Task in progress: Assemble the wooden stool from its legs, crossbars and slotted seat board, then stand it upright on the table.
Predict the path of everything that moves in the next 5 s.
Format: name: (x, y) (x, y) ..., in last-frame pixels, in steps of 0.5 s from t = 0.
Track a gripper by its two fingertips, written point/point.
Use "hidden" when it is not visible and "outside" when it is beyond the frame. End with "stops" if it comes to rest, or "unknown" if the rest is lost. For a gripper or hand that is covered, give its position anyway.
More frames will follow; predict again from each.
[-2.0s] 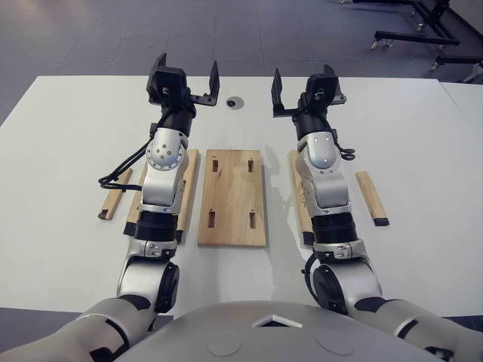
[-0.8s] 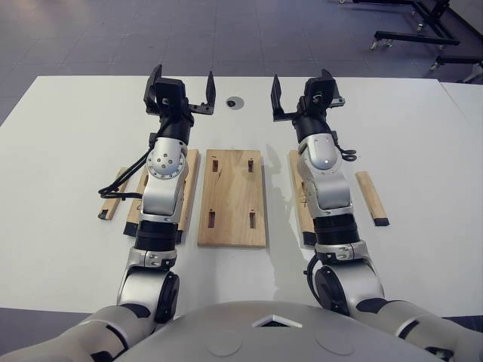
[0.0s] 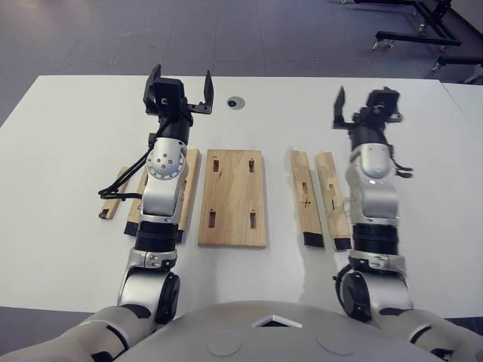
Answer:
short wooden crossbar: (372, 198) (372, 198) (370, 198) (368, 197) (350, 91) (243, 64) (219, 96) (222, 99) (214, 101) (159, 88) (128, 130)
left gripper: (159, 64)/(208, 70) (144, 84)/(195, 88) (147, 90)/(197, 93) (142, 91)/(192, 93) (152, 76)/(196, 72) (205, 70)/(236, 69) (209, 83)/(231, 77) (221, 81)/(230, 78) (207, 82)/(213, 81) (150, 68)/(156, 66) (119, 111)/(126, 109)
right gripper: (343, 86)/(386, 87) (351, 177)/(392, 176) (354, 199)/(391, 196) (359, 204)/(382, 202) (344, 103)/(361, 100) (245, 85)/(260, 75) (224, 115)/(235, 102) (226, 119)/(236, 105) (232, 123)/(245, 108) (249, 124)/(273, 104) (271, 103)/(302, 91)

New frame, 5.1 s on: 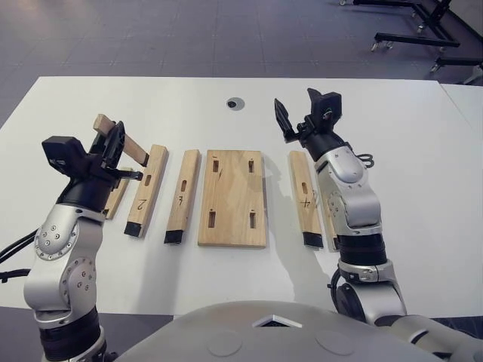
short wooden crossbar: (123, 141) (123, 155) (130, 161) (132, 164) (130, 162) (132, 163) stops
left gripper: (114, 123)/(122, 121) (117, 139)/(123, 137) (123, 145)/(130, 143) (125, 148)/(132, 146) (122, 147)/(130, 144) (124, 145)/(132, 143) (118, 122)/(130, 123) (119, 112)/(131, 113) (121, 105)/(134, 106) (121, 105)/(136, 107) (118, 118)/(137, 121)
right gripper: (275, 98)/(308, 88) (275, 103)/(307, 94) (276, 106)/(309, 96) (274, 108)/(306, 98) (269, 109)/(301, 99) (268, 109)/(300, 99) (270, 109)/(302, 98) (272, 107)/(304, 97) (274, 104)/(307, 95) (278, 104)/(311, 95) (286, 107)/(320, 99)

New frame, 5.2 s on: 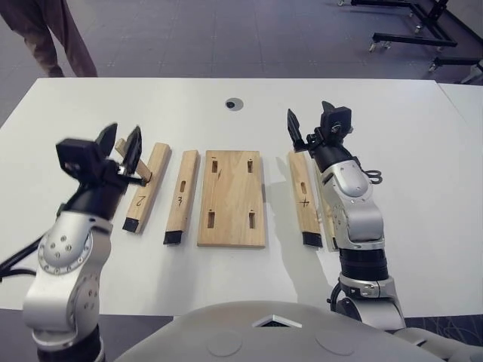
short wooden crossbar: (134, 162) (135, 162) (137, 161) (137, 161) (140, 160) (142, 119) (170, 101) (195, 87) (205, 100) (211, 95) (225, 98)
wooden leg marked 2: (147, 187) (148, 187) (150, 187) (151, 187) (154, 185) (168, 140) (208, 126) (242, 118) (248, 135) (253, 130) (263, 117)
left gripper: (116, 123)/(138, 126) (123, 188)/(149, 191) (129, 200)/(158, 203) (137, 200)/(157, 201) (139, 198)/(158, 198) (155, 161)/(174, 160) (187, 152)/(203, 158) (214, 147)/(227, 158) (216, 160)/(227, 175) (217, 158)/(229, 171) (209, 167)/(219, 179)
right gripper: (289, 109)/(323, 101) (285, 113)/(318, 105) (283, 114)/(316, 106) (284, 114)/(316, 106) (281, 112)/(314, 103) (280, 98)/(312, 88) (262, 98)/(282, 98) (246, 95)/(254, 103) (266, 85)/(260, 86) (269, 82)/(266, 82) (262, 89)/(266, 79)

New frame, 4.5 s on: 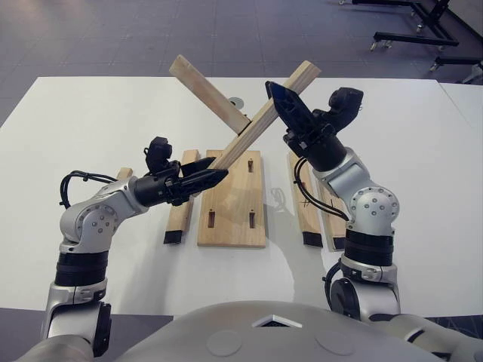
short wooden crossbar: (211, 95) (225, 98) (235, 104) (232, 116) (231, 124) (230, 137) (232, 134) (235, 129) (233, 130) stops
wooden leg marked 2: (253, 130) (263, 117) (271, 108) (269, 120) (270, 128) (270, 137) (271, 135) (272, 131) (270, 131) stops
slotted wooden seat board: (232, 198) (232, 198) (232, 198) (232, 198) (229, 202) (227, 207) stops
left gripper: (217, 158)/(229, 171) (209, 167)/(219, 179) (202, 174)/(211, 185) (197, 172)/(206, 182) (194, 173)/(203, 181) (194, 173)/(203, 182) (194, 174)/(204, 182) (195, 175)/(205, 183) (197, 178)/(207, 186) (199, 180)/(210, 189) (207, 182)/(219, 197)
right gripper: (269, 82)/(266, 82) (262, 89)/(266, 79) (256, 98)/(265, 79) (254, 111)/(260, 91) (256, 120)/(261, 100) (256, 132)/(259, 112) (266, 121)/(272, 99) (277, 103)/(288, 78) (283, 85)/(296, 55) (288, 66)/(304, 31) (279, 74)/(293, 38)

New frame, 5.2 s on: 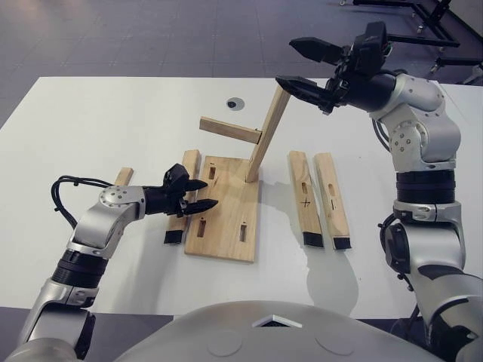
wooden leg marked 1: (333, 201) (333, 201) (333, 201) (333, 201) (333, 201) (333, 201) (333, 201) (333, 183) (323, 101) (293, 34) (224, 68)
left gripper: (208, 184)/(219, 201) (208, 185)/(218, 202) (209, 184)/(220, 201) (203, 173)/(217, 186) (154, 152)/(179, 158) (141, 147)/(168, 150) (128, 143)/(157, 143) (133, 135)/(161, 133) (153, 102)/(177, 100) (200, 62)/(223, 81) (227, 61)/(254, 89)
right gripper: (275, 78)/(289, 42) (263, 115)/(272, 81) (266, 109)/(277, 77) (348, 20)/(369, 8) (343, 152)/(374, 155) (333, 174)/(363, 174) (323, 196)/(352, 192) (322, 188)/(344, 184) (313, 114)/(338, 100) (277, 50)/(308, 16) (242, 119)/(256, 82)

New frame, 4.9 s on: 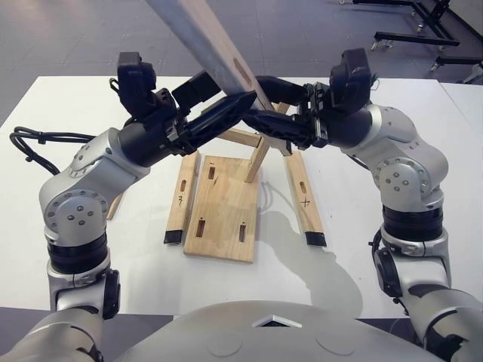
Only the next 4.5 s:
short wooden crossbar: (230, 134) (230, 134) (230, 134) (230, 134) (230, 134) (233, 136) (245, 143) (257, 149) stops
wooden leg marked 2: (269, 135) (269, 135) (269, 135) (269, 135) (269, 135) (271, 136) (285, 143) (298, 150) (301, 152) (302, 152)
slotted wooden seat board: (225, 209) (225, 209) (225, 209) (225, 209) (225, 209) (227, 210) (236, 218) (245, 226) stops
wooden leg marked 1: (225, 65) (220, 80) (219, 90) (211, 97) (178, 98) (157, 117) (170, 137) (184, 157) (181, 160) (184, 151)
left gripper: (226, 66)/(257, 93) (231, 41)/(246, 72) (227, 51)/(236, 74) (215, 57)/(220, 73) (174, 56)/(180, 68) (153, 87)/(162, 101) (166, 112)/(173, 129) (180, 137)/(184, 157) (176, 143)/(179, 164) (182, 135)/(182, 158)
right gripper: (241, 115)/(255, 78) (245, 133)/(259, 100) (244, 145)/(256, 112) (243, 163)/(251, 128) (245, 197)/(242, 153) (257, 200)/(252, 150) (260, 189)/(255, 140) (262, 177)/(259, 131) (276, 145)/(275, 93) (304, 89)/(313, 42)

